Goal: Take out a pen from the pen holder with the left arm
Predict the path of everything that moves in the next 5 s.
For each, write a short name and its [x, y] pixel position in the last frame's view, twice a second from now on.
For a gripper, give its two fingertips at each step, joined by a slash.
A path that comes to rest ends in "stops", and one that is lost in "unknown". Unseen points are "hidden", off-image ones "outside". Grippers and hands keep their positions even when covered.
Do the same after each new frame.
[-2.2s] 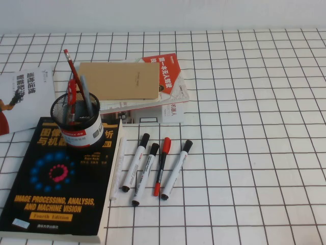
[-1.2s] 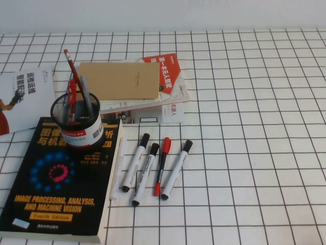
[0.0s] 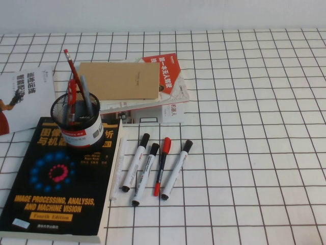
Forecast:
red pencil with eraser: [81, 90] [81, 90] [81, 90] [81, 90] [81, 90] [81, 90] [77, 84] [67, 55] [85, 61] [124, 136] [155, 175]
black robot gripper: outside outside [40, 83]/[70, 86] [58, 61]/[90, 66] [57, 48]/[88, 51] [61, 47]/[85, 48] [68, 37]/[75, 38] [55, 1]/[63, 2] outside [142, 79]/[150, 81] [170, 128]/[178, 130]

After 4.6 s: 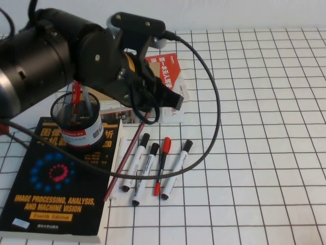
red pencil with eraser: [131, 148] [161, 182] [196, 157] [185, 173] [189, 173] stops
black robot gripper: [151, 94]/[159, 96] [175, 136]/[182, 138] [184, 118]/[192, 118] [177, 133]/[193, 132] [172, 135]/[194, 132] [172, 104]/[192, 101] [171, 73]/[190, 70] [138, 78]/[157, 76] [83, 107]/[103, 108] [28, 137]/[50, 139] outside

